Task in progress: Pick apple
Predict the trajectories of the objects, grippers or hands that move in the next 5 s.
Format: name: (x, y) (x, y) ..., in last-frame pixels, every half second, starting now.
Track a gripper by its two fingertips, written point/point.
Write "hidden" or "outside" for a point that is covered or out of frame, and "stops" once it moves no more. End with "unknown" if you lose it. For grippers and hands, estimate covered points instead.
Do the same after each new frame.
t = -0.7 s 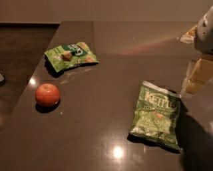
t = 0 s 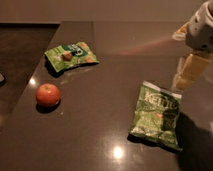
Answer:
red apple: (48, 95) (48, 95) (48, 95) (48, 95) (48, 95) (48, 95) (48, 95) (48, 95) (48, 95) (50, 89) (55, 74)
robot gripper: (176, 91)/(173, 37) (151, 93)/(149, 40) (126, 96)/(124, 44) (103, 99)/(102, 48) (83, 105)/(86, 54) (63, 111)/(70, 60) (48, 115)/(57, 67) (43, 114)/(53, 76) (42, 109)/(52, 83) (44, 101)/(53, 83) (50, 86)/(58, 68)

